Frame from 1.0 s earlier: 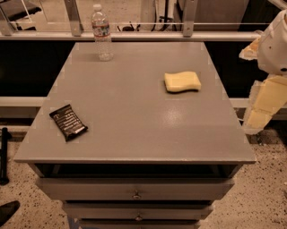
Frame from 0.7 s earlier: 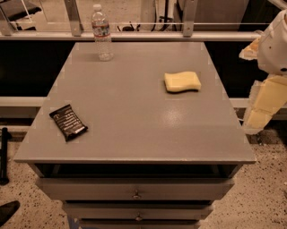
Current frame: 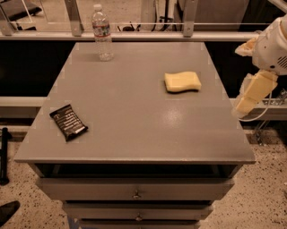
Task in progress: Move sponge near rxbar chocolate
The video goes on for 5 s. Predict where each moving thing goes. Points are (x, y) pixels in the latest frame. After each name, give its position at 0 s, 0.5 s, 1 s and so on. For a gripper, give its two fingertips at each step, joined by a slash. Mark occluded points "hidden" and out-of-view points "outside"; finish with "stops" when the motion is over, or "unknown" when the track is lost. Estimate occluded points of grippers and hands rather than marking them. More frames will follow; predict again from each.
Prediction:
yellow sponge: (182, 82) (182, 82) (182, 82) (182, 82) (182, 82) (173, 79) (165, 76) (153, 79) (135, 94) (122, 106) (113, 111)
robot gripper: (236, 114)/(236, 51) (221, 105)/(228, 53) (207, 96)/(219, 55) (197, 94)/(211, 61) (188, 92)/(202, 66) (180, 88)/(191, 66) (173, 83)/(180, 67) (163, 85)/(166, 72) (147, 100)/(148, 84) (135, 110)/(135, 93) (126, 115)/(126, 97)

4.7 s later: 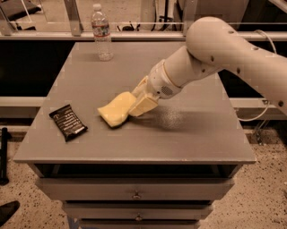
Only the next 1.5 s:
yellow sponge: (118, 110) (111, 112) (106, 112) (107, 113)
robot gripper: (131, 113)/(131, 96) (123, 116)/(123, 97) (118, 117)/(118, 97) (121, 132)/(123, 86)

